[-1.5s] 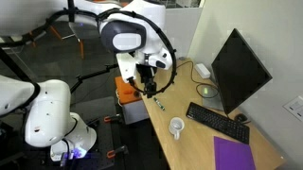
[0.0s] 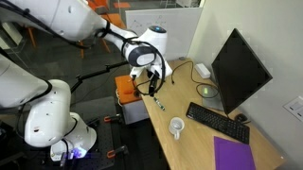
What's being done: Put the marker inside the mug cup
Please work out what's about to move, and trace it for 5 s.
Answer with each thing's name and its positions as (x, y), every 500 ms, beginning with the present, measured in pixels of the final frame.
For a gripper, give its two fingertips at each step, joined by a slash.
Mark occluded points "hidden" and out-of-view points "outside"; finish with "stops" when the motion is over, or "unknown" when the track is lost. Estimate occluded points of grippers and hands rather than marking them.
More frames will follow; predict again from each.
green and white marker: (159, 104) (159, 104) (159, 104) (159, 104) (159, 104) (159, 104) (159, 104) (159, 105) (166, 104) (176, 109) (177, 112)
gripper: (153, 96)/(155, 85) (157, 104)/(164, 96) (159, 105)/(168, 100) (156, 107)/(166, 105) (157, 106)/(166, 104) (157, 108)/(164, 105) (158, 109)/(163, 107) (160, 109)/(162, 108) (168, 106)/(170, 105) (177, 111)/(179, 110) (178, 112)/(181, 112)

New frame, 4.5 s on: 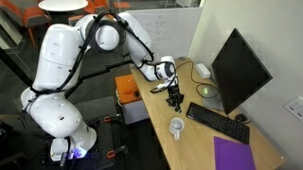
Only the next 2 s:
green and white marker: (176, 109) (177, 111) (180, 118) (180, 123) (179, 126)
gripper: (177, 111)/(179, 110) (178, 112)/(181, 111) (182, 119)/(185, 118) (182, 124)/(185, 124) (178, 123)/(185, 121)

